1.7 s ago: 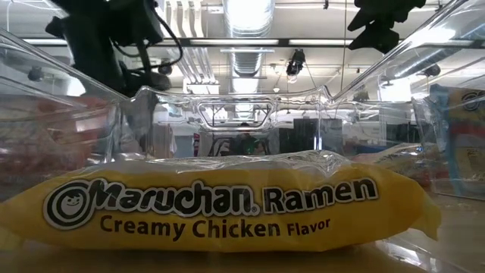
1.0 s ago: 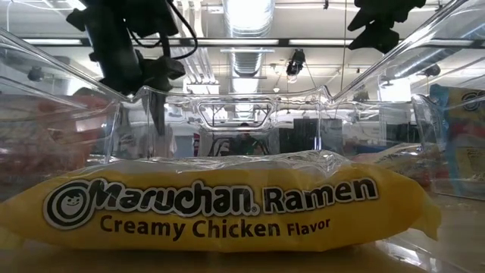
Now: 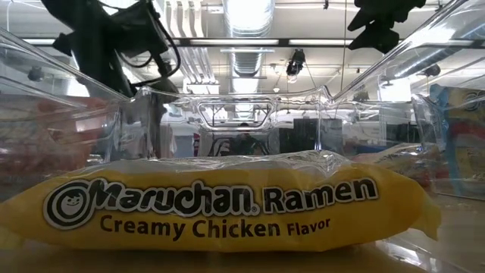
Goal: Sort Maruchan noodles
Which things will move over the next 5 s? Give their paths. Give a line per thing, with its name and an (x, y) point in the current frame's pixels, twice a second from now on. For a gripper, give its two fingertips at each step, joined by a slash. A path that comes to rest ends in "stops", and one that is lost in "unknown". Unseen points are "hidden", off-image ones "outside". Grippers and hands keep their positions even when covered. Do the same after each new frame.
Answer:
robot's left gripper: (123, 172)/(154, 159) (138, 181)/(169, 166) (144, 181)/(167, 170) (145, 180)/(168, 168) (147, 179)/(169, 167) (152, 178)/(174, 166) (154, 178)/(176, 166) (155, 178)/(175, 166) (155, 177)/(176, 166) (166, 174)/(186, 162) (194, 181)/(212, 166)
robot's right gripper: (349, 33)/(349, 49) (349, 33)/(349, 49) (349, 32)/(349, 49) (349, 33)/(349, 49) (340, 29)/(340, 45) (315, 56)/(319, 70) (289, 68)/(297, 82) (256, 89)/(266, 105) (229, 104)/(239, 123) (226, 128)/(239, 147) (240, 148)/(255, 165)

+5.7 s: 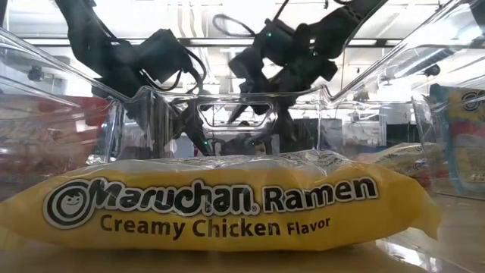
robot's left gripper: (193, 183)/(211, 168) (192, 182)/(210, 166) (193, 181)/(210, 166) (200, 176)/(217, 159) (201, 175)/(218, 158) (210, 167)/(225, 149) (212, 164)/(227, 147) (207, 168)/(223, 151) (192, 159)/(208, 143) (190, 172)/(207, 157) (219, 183)/(234, 165)
robot's right gripper: (233, 124)/(248, 142) (246, 151)/(263, 166) (246, 166)/(264, 179) (239, 163)/(255, 176) (232, 154)/(247, 168) (239, 160)/(253, 172) (237, 158)/(251, 169) (239, 158)/(253, 170) (244, 163)/(258, 174) (249, 166)/(264, 176) (258, 170)/(273, 179)

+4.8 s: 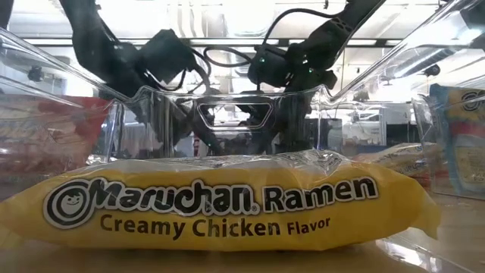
yellow Maruchan creamy chicken ramen packet: hidden hidden hidden hidden hidden (247, 163) (241, 155) (242, 154) stops
robot's left gripper: (209, 180)/(225, 164) (220, 180)/(235, 163) (218, 172)/(229, 159) (215, 167)/(219, 162) (218, 162)/(218, 162) (205, 169)/(205, 169) (198, 178)/(198, 178) (198, 179)/(198, 179) (198, 178)/(198, 178) (207, 161)/(207, 160) (209, 138)/(216, 122)
robot's right gripper: (254, 168)/(269, 178) (257, 170)/(271, 179) (257, 168)/(271, 178) (254, 142)/(266, 154) (263, 144)/(276, 155) (263, 132)/(277, 149) (248, 134)/(264, 154) (246, 143)/(261, 162) (237, 144)/(251, 162) (241, 145)/(250, 157) (249, 141)/(257, 152)

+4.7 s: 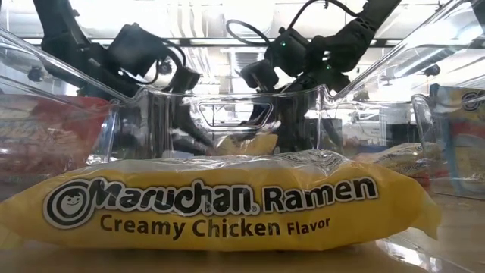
yellow Maruchan creamy chicken ramen packet: (216, 202) (216, 202) (216, 202) (216, 202) (218, 202) (230, 197) (240, 193) stops
yellow Maruchan creamy chicken ramen packet: (244, 156) (247, 152) (267, 96) (269, 69) (270, 53) (262, 78) (255, 101) (248, 116) (242, 130) stops
robot's left gripper: (208, 151)/(211, 146) (204, 138)/(213, 120) (190, 146)/(200, 131) (190, 141)/(198, 128) (194, 72)/(198, 55) (187, 6)/outside (173, 4)/outside (167, 3)/outside (162, 21)/(165, 3) (155, 37)/(159, 21) (98, 96)/(109, 87)
robot's right gripper: (244, 142)/(252, 152) (252, 133)/(258, 144) (273, 80)/(277, 92) (272, 34)/(273, 50) (284, 21)/(282, 38) (277, 53)/(276, 66) (273, 87)/(271, 96) (268, 107)/(264, 115) (269, 84)/(264, 97) (250, 45)/(249, 57) (242, 79)/(243, 86)

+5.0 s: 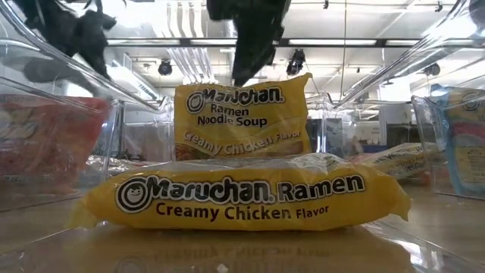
robot's left gripper: (98, 96)/(109, 87) (89, 131)/(101, 125) (84, 157)/(98, 151) (124, 159)/(139, 150) (156, 147)/(169, 139) (123, 164)/(139, 156) (133, 170)/(149, 163) (133, 182)/(150, 175) (127, 186)/(144, 179) stops
robot's right gripper: (242, 79)/(243, 86) (197, 96)/(207, 107) (197, 113)/(209, 124) (211, 132)/(222, 141) (217, 141)/(228, 149) (209, 133)/(220, 142) (210, 135)/(220, 144) (209, 137)/(219, 147) (209, 132)/(217, 143) (201, 119)/(208, 132) (189, 119)/(198, 139)

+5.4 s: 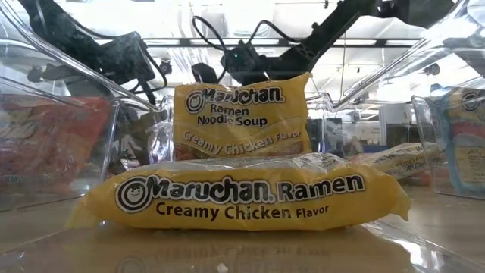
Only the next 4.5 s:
blue and yellow Maruchan ramen packet: hidden hidden hidden hidden hidden (226, 99) (268, 39) (398, 27) (449, 32) (468, 105)
robot's left gripper: (128, 185)/(145, 178) (129, 185)/(145, 178) (130, 184)/(146, 178) (131, 183)/(147, 176) (133, 169)/(149, 161) (131, 167)/(146, 160) (132, 166)/(146, 160) (137, 164)/(150, 158) (150, 157)/(163, 148) (150, 157)/(163, 148)
robot's right gripper: (176, 120)/(185, 139) (181, 131)/(192, 147) (184, 140)/(193, 152) (186, 144)/(191, 151) (201, 141)/(206, 148) (232, 90)/(236, 98) (287, 25)/(288, 39) outside/(427, 15) outside outside

